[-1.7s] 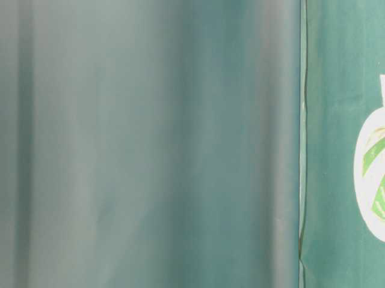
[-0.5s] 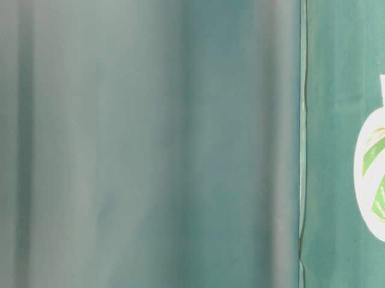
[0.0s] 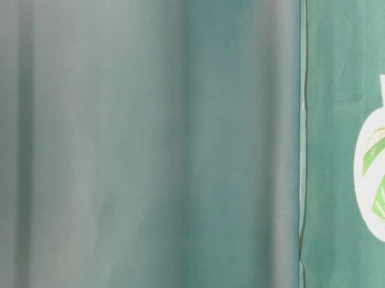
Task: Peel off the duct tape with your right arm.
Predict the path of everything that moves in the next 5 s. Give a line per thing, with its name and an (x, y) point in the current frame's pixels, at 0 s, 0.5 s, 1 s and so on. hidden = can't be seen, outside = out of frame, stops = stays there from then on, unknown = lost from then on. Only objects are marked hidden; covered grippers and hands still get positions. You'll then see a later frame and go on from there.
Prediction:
robot's left gripper: outside outside (114, 227) (130, 201) (203, 193) (234, 187) (295, 171) (359, 167) (384, 165) outside outside

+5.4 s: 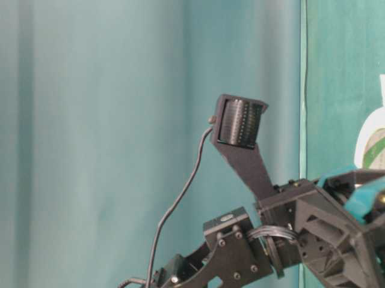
white duct tape roll: (378, 173) (360, 174) (318, 172) (249, 175) (235, 173) (239, 173) (245, 172) (246, 172) stops
robot's left gripper: outside outside (312, 163) (234, 170) (229, 169) (235, 168) (241, 166) (241, 166) (243, 168) stops
robot's right gripper: outside outside outside outside outside (201, 42) (192, 58) (203, 73) (203, 76) (215, 81) (215, 80)

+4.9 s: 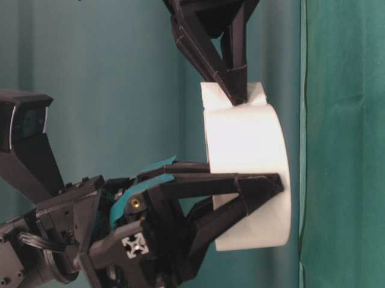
white duct tape roll: (248, 174) (247, 173) (247, 173) (250, 175) (262, 178) (273, 152) (250, 89) (209, 48) (146, 62) (83, 76) (31, 89)
robot's left gripper: (244, 168) (243, 168) (242, 168) (245, 170) (262, 192) (274, 172) (244, 110) (216, 93) (92, 72) outside outside
robot's right gripper: (215, 80) (216, 79) (212, 79) (217, 76) (215, 79) (225, 87) (228, 115) (239, 131) (245, 135) (254, 137) (254, 138)

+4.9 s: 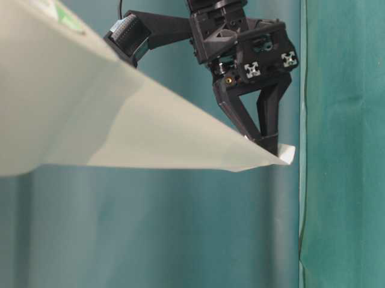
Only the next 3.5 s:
white duct tape roll: (33, 87) (23, 95) (26, 104) (71, 124) (161, 159) (250, 193) (314, 216) (343, 225)
robot's left gripper: outside outside outside outside (70, 253) (213, 287) (318, 285) outside
robot's right gripper: (253, 138) (256, 138) (260, 136) (263, 134) (262, 126) (282, 120) (286, 120) (285, 119)

